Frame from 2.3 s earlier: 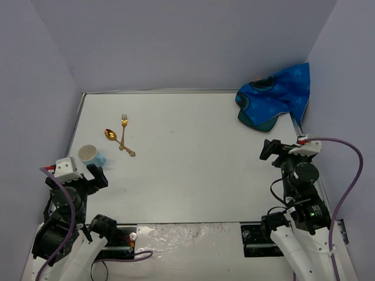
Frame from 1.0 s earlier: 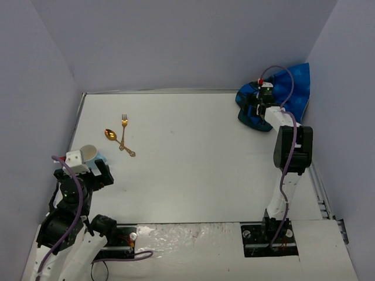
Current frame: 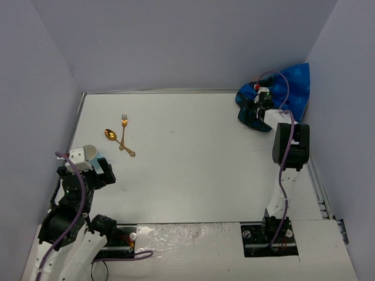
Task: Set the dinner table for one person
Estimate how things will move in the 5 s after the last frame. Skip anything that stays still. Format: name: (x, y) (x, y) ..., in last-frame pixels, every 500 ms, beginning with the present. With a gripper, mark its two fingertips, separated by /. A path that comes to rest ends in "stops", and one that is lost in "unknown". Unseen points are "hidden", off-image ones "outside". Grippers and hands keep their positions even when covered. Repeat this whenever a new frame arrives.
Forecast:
blue Mickey placemat: (277, 95) (277, 95) (249, 128) (214, 170) (207, 175) (203, 178) (203, 178) (203, 178) (201, 171) (203, 162) (203, 160)
robot's left gripper: (85, 170)/(109, 165) (85, 170)/(109, 165) (88, 164)/(112, 159) (95, 161)/(119, 156) (95, 171)/(118, 165) (123, 176)/(142, 171) (130, 177)/(148, 173) (133, 178)/(148, 174) (128, 167)/(147, 163) (132, 172)/(150, 168) (139, 165)/(157, 160)
robot's right gripper: (247, 117)/(258, 118) (254, 115)/(254, 115) (250, 89)/(250, 89) (166, 160)/(166, 160) (147, 168)/(161, 162) (200, 117)/(212, 114) (205, 125)/(217, 118) (207, 123)/(212, 119) (212, 116)/(212, 116) (225, 110)/(225, 110) (220, 109)/(228, 106)

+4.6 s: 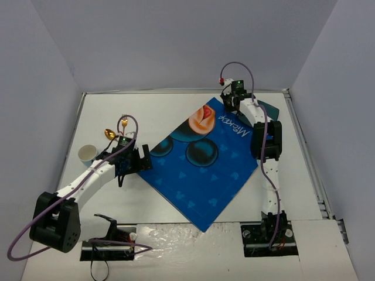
robot's left gripper: (134, 171)/(152, 167) (140, 165)/(157, 160) (137, 166)/(154, 160) (135, 165)/(151, 159) (134, 166)/(150, 159) (132, 161)/(150, 154) (134, 163)/(151, 157) (136, 162)/(153, 156) (137, 157)/(154, 151) (135, 154)/(151, 148) (132, 136)/(151, 130)
robot's right gripper: (224, 109)/(224, 109) (221, 108)/(231, 105) (232, 118)/(244, 119) (243, 135)/(253, 139) (256, 134)/(265, 140) (235, 123)/(246, 127) (232, 127)/(243, 130) (235, 122)/(246, 125) (238, 118)/(248, 121) (236, 115)/(246, 118) (229, 107)/(242, 110)

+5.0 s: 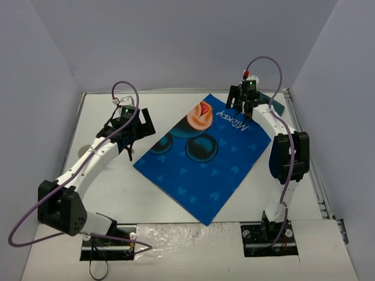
robot's left gripper: (133, 136)/(152, 130) (143, 158)/(161, 152) (144, 161)/(162, 155) (142, 158)/(159, 151) (138, 156)/(155, 149) (117, 132)/(137, 126) (106, 159)/(127, 155) (104, 158)/(125, 153) stops
robot's right gripper: (229, 106)/(242, 109) (218, 133)/(234, 134) (218, 137)/(233, 138) (216, 131)/(232, 132) (216, 127)/(231, 128) (264, 92)/(279, 103) (275, 115)/(283, 128) (270, 117)/(275, 128) (267, 115)/(271, 123) (267, 115)/(269, 121) (267, 120)/(267, 120)

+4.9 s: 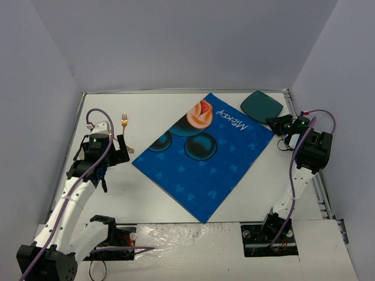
dark green square plate: (261, 107) (258, 103) (252, 97) (217, 113) (209, 135) (204, 142) (199, 142) stops
robot's left gripper: (103, 158)/(125, 154) (103, 158)/(125, 154) (103, 158)/(124, 153) (101, 158)/(123, 153) (101, 159)/(123, 153) (103, 159)/(125, 154) (108, 159)/(129, 154) (138, 160)/(152, 156) (146, 166)/(156, 163) (149, 165)/(159, 161) (148, 168)/(157, 164)
robot's right gripper: (267, 120)/(267, 121) (266, 116)/(266, 116) (261, 109)/(261, 109) (228, 123)/(228, 123) (216, 150)/(217, 150) (215, 156)/(215, 156) (208, 156)/(208, 156) (207, 156)/(208, 156) (207, 156)/(207, 156) (206, 154)/(206, 154) (203, 151)/(203, 152)

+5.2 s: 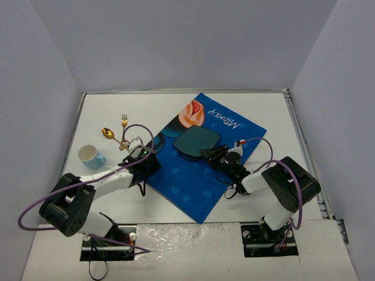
robot's left gripper: (148, 168)/(157, 164) (148, 169)/(157, 164) (147, 169)/(156, 165) (146, 169)/(155, 165) (145, 170)/(155, 166) (145, 170)/(155, 166) (143, 171)/(154, 166) (129, 149)/(148, 142) (88, 148)/(109, 138) (66, 162)/(82, 149) (73, 165)/(83, 156)
robot's right gripper: (200, 151)/(202, 154) (201, 154)/(203, 156) (204, 153)/(206, 155) (203, 154)/(206, 158) (201, 156)/(206, 161) (200, 157)/(204, 162) (199, 157)/(204, 162) (212, 140)/(224, 146) (218, 125)/(237, 126) (210, 131)/(227, 127) (209, 134)/(226, 129)

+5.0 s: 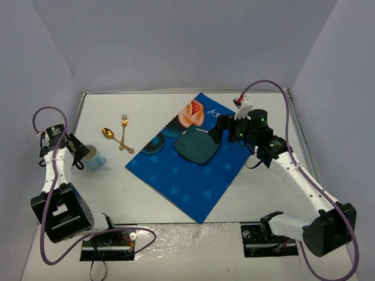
light blue mug: (91, 157) (92, 156) (98, 147) (139, 142) (146, 138) (149, 138) (152, 140) (162, 150) (194, 122) (202, 102) (199, 98)
robot's left gripper: (72, 166)/(83, 156) (79, 162)/(81, 159) (87, 148)/(87, 148) (127, 142)/(128, 142) (135, 139)/(135, 139) (139, 140)/(139, 140) (139, 139)/(139, 139) (132, 139)/(141, 134) (106, 154)/(125, 144) (100, 164)/(120, 156) (99, 165)/(120, 158)
robot's right gripper: (209, 133)/(226, 129) (209, 136)/(226, 131) (192, 141)/(208, 131) (158, 149)/(169, 135) (153, 153)/(162, 143) (156, 149)/(159, 145) (157, 146)/(158, 145) (169, 155)/(170, 154) (198, 125)/(199, 124) (207, 101)/(207, 101) (204, 99)/(205, 98)

